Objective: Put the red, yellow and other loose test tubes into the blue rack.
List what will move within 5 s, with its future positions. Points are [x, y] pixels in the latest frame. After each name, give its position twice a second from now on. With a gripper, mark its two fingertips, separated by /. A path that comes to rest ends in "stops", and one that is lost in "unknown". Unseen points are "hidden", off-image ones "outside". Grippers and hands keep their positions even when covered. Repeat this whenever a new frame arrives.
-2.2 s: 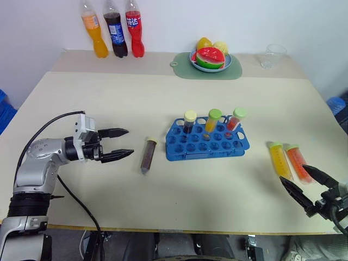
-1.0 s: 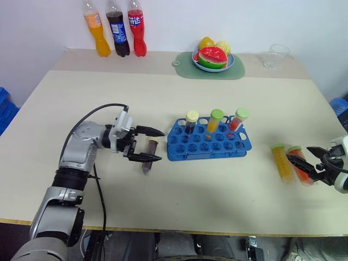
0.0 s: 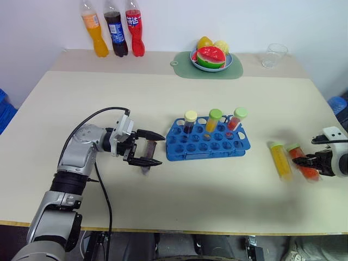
red test tube with green cap: [303, 163] [299, 141] [257, 128] [242, 128] [240, 132] [243, 139] stops
yellow test tube with green cap: [281, 162] [281, 162] [281, 162] hidden [281, 162] hidden [281, 162] [282, 162] [278, 167] [253, 156] [222, 135]
left gripper: [166, 139]/[163, 163] [165, 137]/[162, 161] [166, 134]/[165, 157] [166, 133]/[166, 155] [166, 132]/[166, 154] [168, 132]/[168, 154] [174, 133]/[173, 156] [174, 139]/[171, 162] [174, 143]/[170, 167] [176, 143]/[172, 166] [177, 140]/[173, 162]
right gripper: [292, 160]/[304, 156] [287, 139]/[299, 135] [247, 124]/[262, 120] [234, 122]/[249, 120] [233, 126]/[249, 123] [242, 138]/[268, 127] [276, 154]/[299, 146] [274, 154]/[287, 153] [265, 160]/[274, 156] [240, 149]/[251, 143] [212, 128]/[225, 124]

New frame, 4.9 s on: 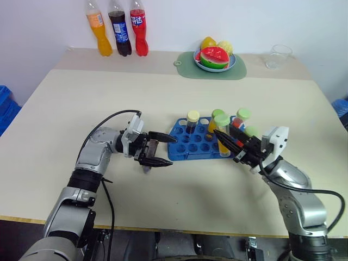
red test tube with green cap: [243, 140] [247, 138] [246, 138] [244, 138] [244, 138] [244, 138] [244, 138] [245, 138] [250, 140] stops
dark brown test tube with cream cap: [148, 156] [148, 156] [148, 156] [148, 156] [149, 156] [154, 156] [158, 153] [165, 138] [191, 120] [197, 133] [199, 136]
left gripper: [177, 141]/[173, 163] [173, 136]/[171, 159] [165, 124]/[170, 142] [157, 117]/[167, 128] [154, 140]/[157, 145] [163, 144]/[166, 150] [164, 140]/[165, 145] [169, 124]/[171, 130] [192, 107]/[195, 117] [201, 121]/[202, 131] [203, 125]/[204, 135]
right gripper: [213, 129]/[226, 125] [208, 124]/[222, 121] [217, 143]/[232, 132] [228, 161]/[244, 143] [233, 160]/[246, 139] [232, 161]/[245, 140] [233, 162]/[247, 142] [235, 160]/[251, 142] [246, 168]/[266, 154] [250, 175]/[272, 161] [247, 176]/[269, 160]

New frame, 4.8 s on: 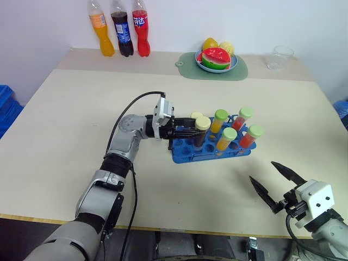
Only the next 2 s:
dark brown test tube with cream cap: [200, 134] [199, 139] [198, 143] stops
left gripper: [204, 123]/[204, 133] [202, 129]/[203, 140] [194, 131]/[196, 143] [175, 126]/[180, 140] [152, 127]/[159, 145]
right gripper: [249, 176]/[271, 161] [245, 176]/[266, 160] [243, 176]/[263, 159] [242, 176]/[260, 158] [246, 176]/[264, 159]

